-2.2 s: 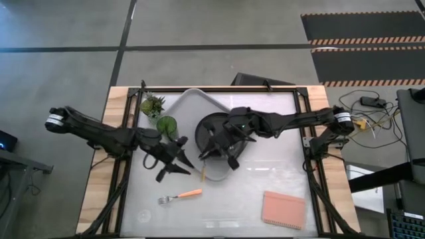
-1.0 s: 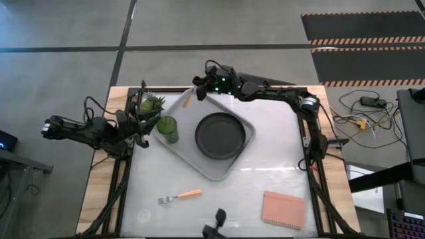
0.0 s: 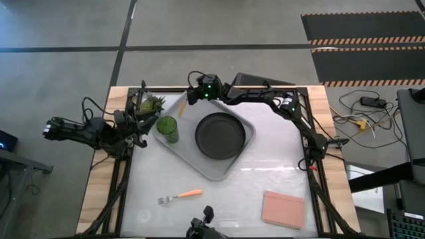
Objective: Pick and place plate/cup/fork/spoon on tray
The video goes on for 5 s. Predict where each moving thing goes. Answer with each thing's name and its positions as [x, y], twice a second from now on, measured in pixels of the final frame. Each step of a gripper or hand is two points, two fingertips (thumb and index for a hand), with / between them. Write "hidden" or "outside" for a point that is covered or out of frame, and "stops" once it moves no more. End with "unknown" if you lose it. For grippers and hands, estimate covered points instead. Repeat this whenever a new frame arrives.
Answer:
robot's left gripper: [160, 113]/[162, 118] [159, 112]/[160, 116] [158, 112]/[160, 116] [159, 112]/[161, 117] [171, 125]/[171, 130] [185, 149]/[184, 154] [191, 189]/[190, 194] [186, 195]/[187, 200] [189, 192]/[190, 197] stops
robot's right gripper: [188, 89]/[188, 89] [188, 90]/[190, 89] [187, 91]/[189, 90] [193, 94]/[194, 94] [201, 121]/[201, 121] [219, 140]/[219, 140] [231, 141]/[231, 141] stops

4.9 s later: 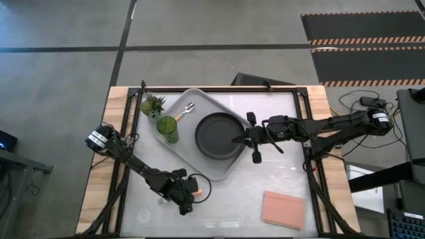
fork with peach handle: [180, 196] [183, 192] [196, 182] [202, 185] [201, 184] [203, 182] [203, 181] [203, 178] [204, 164] [206, 151] [205, 137]
robot's left gripper: [191, 193]/[192, 195] [196, 187]/[196, 190] [203, 179]/[203, 182] [202, 188]/[202, 191] [203, 183]/[203, 186] [204, 182]/[204, 184] [204, 180]/[205, 183] [204, 177]/[205, 181] [204, 173]/[205, 179] [193, 159]/[195, 165] [178, 150]/[182, 155]
robot's right gripper: [232, 141]/[232, 141] [232, 141]/[232, 141] [232, 149]/[232, 149] [235, 155]/[235, 154] [225, 162]/[223, 153] [206, 174]/[202, 164] [201, 179]/[197, 171] [200, 176]/[199, 175] [202, 173]/[202, 172] [209, 153]/[209, 152] [212, 134]/[212, 133]

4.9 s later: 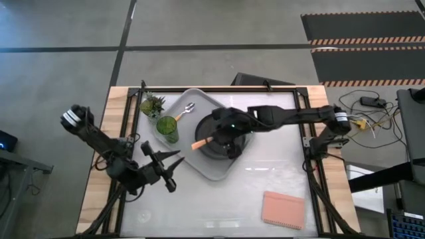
fork with peach handle: [207, 141] [201, 122] [196, 116] [193, 117] [190, 119] [189, 120] stops
human hand: outside outside [243, 236]/[234, 234] [234, 232]/[225, 228] [226, 227]/[216, 222] [222, 226]/[212, 220] [221, 226]/[211, 220] [219, 226]/[209, 220] [218, 225]/[208, 219] [218, 226]/[207, 221] outside
robot's left gripper: [181, 151]/[184, 157] [173, 142]/[176, 146] [168, 137]/[172, 141] stops
robot's right gripper: [212, 138]/[212, 138] [210, 118]/[210, 117] [203, 109]/[203, 108] [198, 108]/[197, 108] [196, 111]/[195, 110] [193, 112]/[193, 111] [192, 115]/[191, 114] [192, 116]/[192, 116] [192, 117]/[190, 115] [190, 114]/[188, 112] [195, 108]/[195, 108]

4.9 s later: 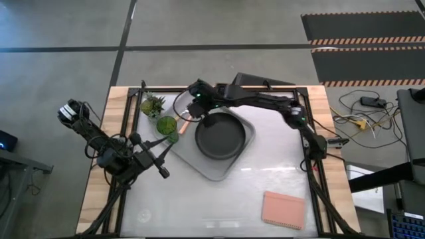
robot's left gripper: [169, 137]/[173, 142] [169, 138]/[173, 142] [172, 142]/[176, 146] [189, 184]/[190, 190] [203, 178]/[202, 182] [179, 156]/[179, 156] [163, 146]/[163, 146] [162, 141]/[162, 141] [155, 137]/[155, 137] [158, 138]/[158, 138] [163, 142]/[163, 142]
robot's right gripper: [193, 108]/[193, 108] [205, 129]/[205, 129] [219, 159]/[219, 159] [231, 162]/[231, 162] [236, 152]/[236, 152] [238, 140]/[238, 140] [240, 135]/[240, 135] [244, 130]/[244, 130] [249, 125]/[249, 125] [259, 126]/[259, 126] [266, 130]/[266, 130]

